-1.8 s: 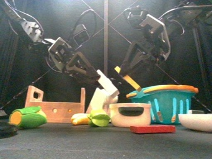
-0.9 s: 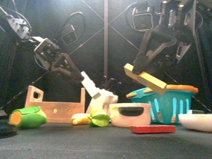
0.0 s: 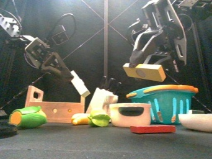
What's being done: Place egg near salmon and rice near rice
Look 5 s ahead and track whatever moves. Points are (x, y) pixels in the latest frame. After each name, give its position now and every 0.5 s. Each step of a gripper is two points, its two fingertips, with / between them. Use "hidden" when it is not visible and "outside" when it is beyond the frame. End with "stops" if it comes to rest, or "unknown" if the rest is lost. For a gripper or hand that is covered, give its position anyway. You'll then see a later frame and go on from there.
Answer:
yellow egg block: (144, 72) (153, 65) (154, 60) (155, 55) (151, 50) (149, 37) (150, 64) (154, 89) (162, 109) (160, 118) (159, 127)
white rice block: (79, 84) (79, 84) (79, 84) (79, 85) (79, 85) (79, 85) (79, 86) (78, 87) (77, 88) stops
left gripper: (72, 77)/(73, 82) (73, 78)/(73, 82) (73, 78)/(73, 82) (73, 78)/(73, 82) (73, 78)/(73, 82) (73, 78)/(73, 82) (72, 80)/(72, 84) (71, 81)/(71, 85) (70, 82)/(70, 86) stops
right gripper: (132, 66)/(138, 79) (138, 62)/(146, 75) (139, 58)/(147, 71) (141, 54)/(149, 67) (137, 49)/(146, 62) (136, 39)/(144, 51) (138, 61)/(143, 73) (143, 82)/(144, 93) (151, 103)/(148, 111) (134, 80)/(136, 93) (118, 56)/(123, 76)

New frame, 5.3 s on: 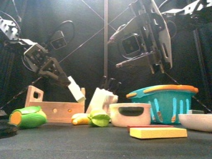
white rice block: (76, 89) (75, 90) (74, 90) (74, 91) (74, 90) (75, 90) (75, 90) (74, 91) (69, 91) (55, 93) (38, 100)
left gripper: (69, 83)/(69, 87) (69, 83)/(69, 87) (68, 84)/(68, 88) (67, 84)/(67, 88) (68, 84)/(68, 88) (69, 84)/(69, 87) (69, 84)/(69, 88) (68, 85)/(68, 88) (63, 85)/(63, 89) (50, 87)/(50, 91) (33, 93)/(34, 98)
right gripper: (108, 42)/(116, 66) (111, 42)/(120, 64) (113, 42)/(123, 62) (115, 42)/(127, 60) (117, 32)/(128, 50) (120, 23)/(129, 40) (123, 31)/(132, 47) (135, 44)/(145, 57) (140, 53)/(146, 66) (134, 60)/(138, 72) (130, 63)/(133, 74)

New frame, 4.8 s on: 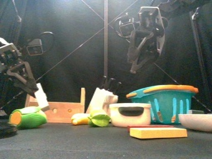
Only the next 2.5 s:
white rice block: (41, 97) (34, 104) (27, 112) (26, 119) (27, 119) (28, 120)
left gripper: (37, 90)/(37, 95) (27, 99)/(28, 103) (18, 108)/(21, 110) (13, 114)/(16, 114) (15, 114)/(18, 112) (16, 113)/(19, 111)
right gripper: (130, 61)/(132, 72) (131, 67)/(133, 77) (132, 72)/(135, 82) (132, 74)/(136, 83) (135, 77)/(138, 86) (136, 79)/(139, 88)

